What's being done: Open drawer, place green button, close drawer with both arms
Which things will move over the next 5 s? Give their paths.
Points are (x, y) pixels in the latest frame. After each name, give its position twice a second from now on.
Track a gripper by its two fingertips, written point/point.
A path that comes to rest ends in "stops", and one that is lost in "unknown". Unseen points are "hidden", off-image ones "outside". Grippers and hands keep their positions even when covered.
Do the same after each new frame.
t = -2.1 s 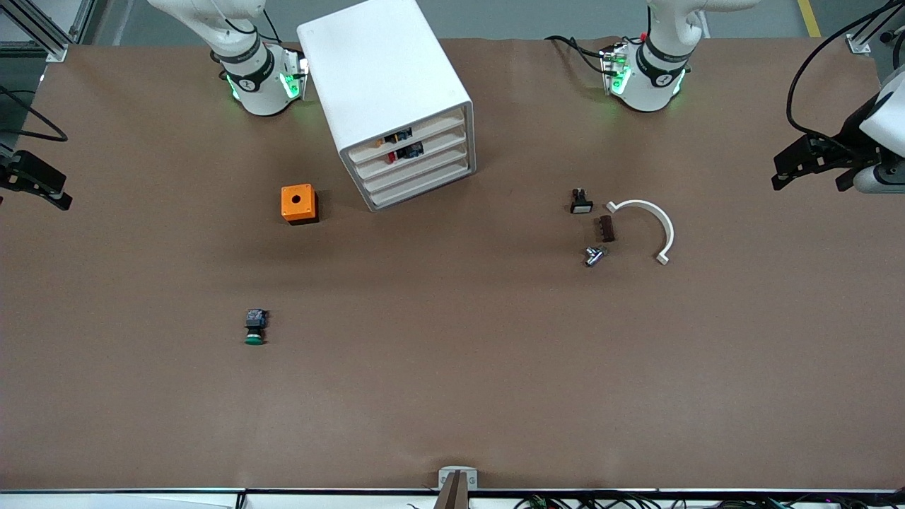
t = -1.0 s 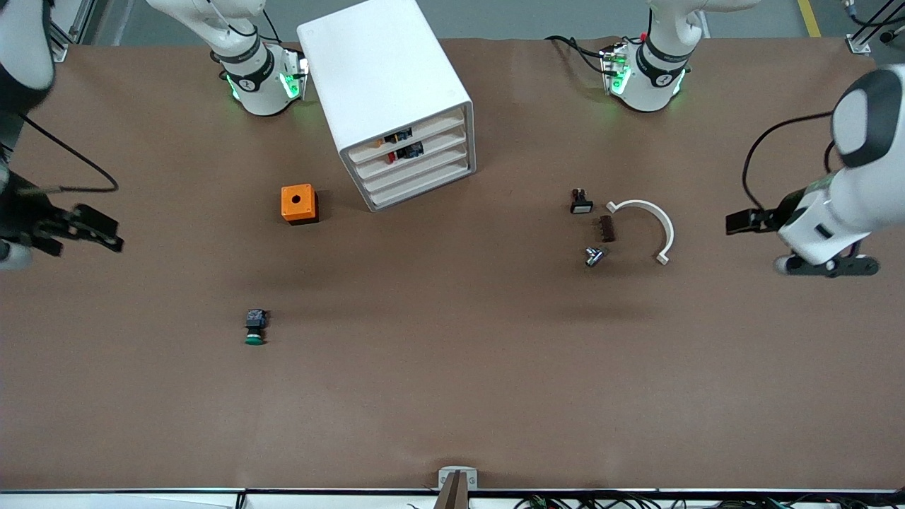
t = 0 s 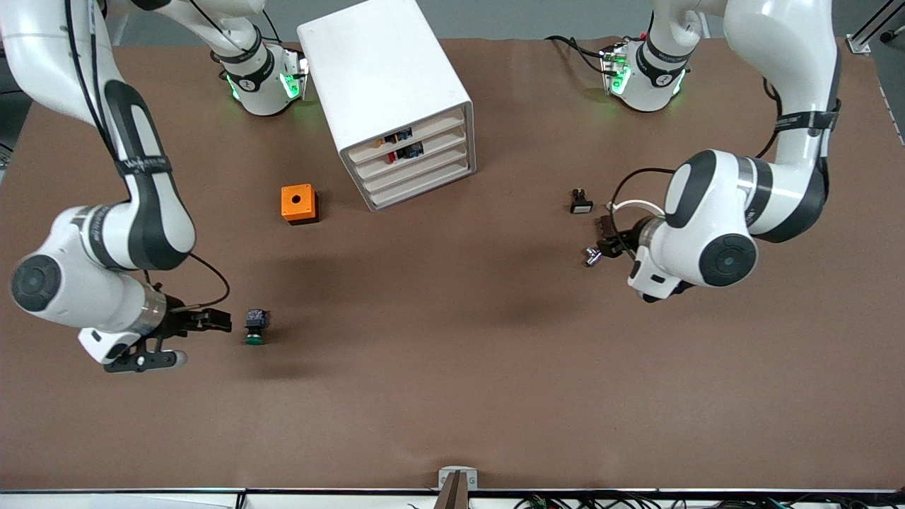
green push button: (256, 327) (256, 327) (256, 327) (253, 327) (251, 326) (252, 323) (256, 315) (273, 294) (295, 271) (343, 245) (399, 222)
white drawer: (400, 141) (400, 141) (400, 141) (400, 141) (400, 141) (400, 141) (400, 141) (400, 141) (402, 144) (409, 158) (416, 171)
robot's left gripper: (608, 239)/(648, 223) (533, 235)/(557, 200) (490, 232)/(498, 197) (466, 209)/(465, 183) (449, 185)/(448, 169) (449, 177)/(448, 164) (443, 156)/(442, 144) (440, 146)/(439, 139) (446, 156)/(446, 152) (455, 174)/(455, 170) (465, 189)/(465, 185)
robot's right gripper: (185, 332)/(227, 327) (212, 334)/(249, 330) (225, 327)/(261, 323) (242, 324)/(259, 323) (242, 325)/(257, 324) (239, 324)/(254, 325) (251, 311)/(266, 315) (257, 294)/(271, 302) (287, 264)/(301, 276) (337, 233)/(349, 248) (398, 211)/(406, 226)

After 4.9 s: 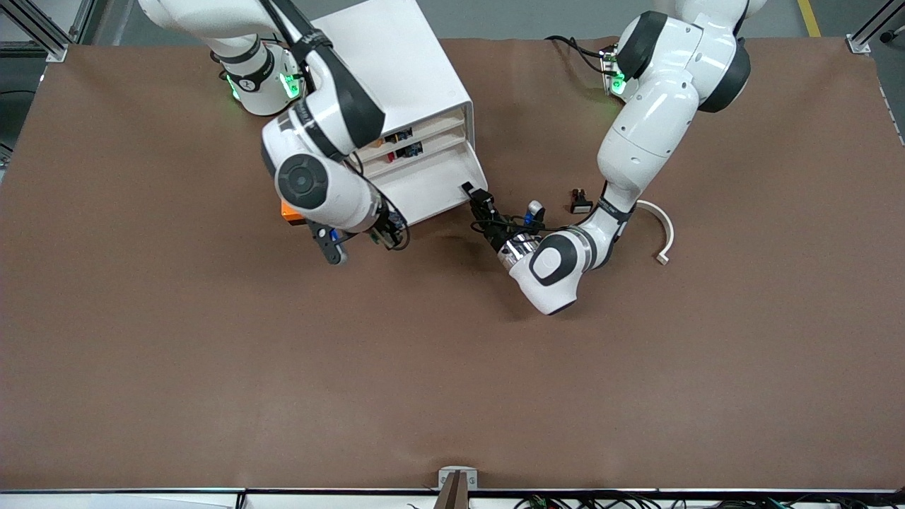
green push button: (393, 226) (417, 206) (425, 204) (426, 205) (426, 205) (426, 205) (426, 205) hidden hidden hidden (412, 179)
white drawer: (416, 170) (418, 175) (419, 175) (419, 175) (419, 175) (419, 175) (419, 175) (419, 175) (418, 174) (412, 166) (405, 151)
robot's left gripper: (463, 187)/(463, 183) (467, 192)/(466, 186) (466, 211)/(475, 187) (471, 230)/(490, 199) (480, 257)/(505, 228) (475, 276)/(502, 249) (462, 276)/(493, 254) (441, 259)/(474, 241) (425, 239)/(458, 224) (412, 222)/(445, 207) (406, 208)/(437, 191)
robot's right gripper: (388, 215)/(397, 230) (418, 193)/(424, 208) (431, 191)/(436, 206) (432, 193)/(436, 209) (428, 187)/(436, 216) (393, 211)/(403, 248) (301, 252)/(318, 290) (208, 265)/(236, 296) (132, 263)/(170, 281) (64, 241)/(112, 246) (35, 214)/(92, 213)

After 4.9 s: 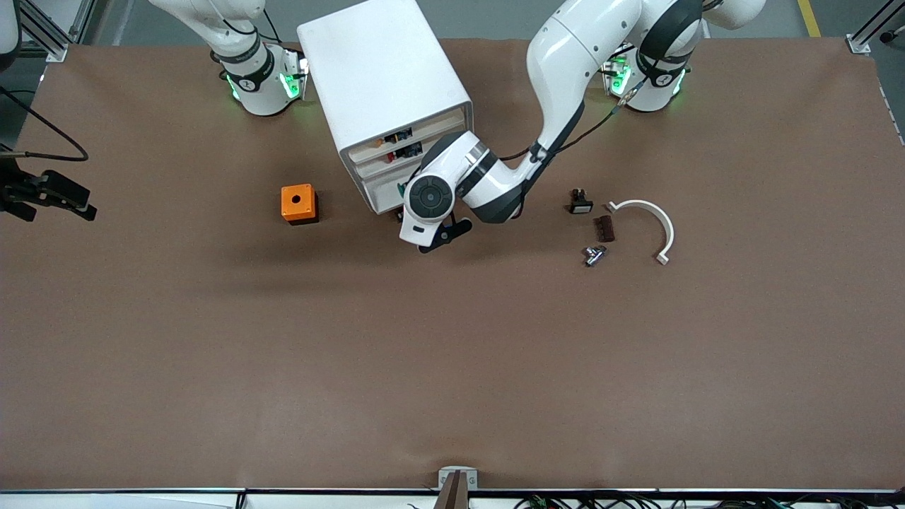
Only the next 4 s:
robot's left gripper: (407, 211)/(439, 195) (400, 198)/(430, 179) (397, 194)/(426, 175) (411, 218)/(442, 200) (462, 252)/(499, 229) (579, 220)/(629, 202) (702, 197)/(758, 190) (733, 180)/(789, 177) (764, 177)/(820, 175)
robot's right gripper: (37, 217)/(93, 216) (36, 211)/(93, 210) (20, 210)/(80, 208) (9, 209)/(71, 208) (8, 208)/(70, 207) (8, 208)/(70, 207) (8, 208)/(70, 207) (7, 208)/(69, 207) (16, 200)/(76, 199)

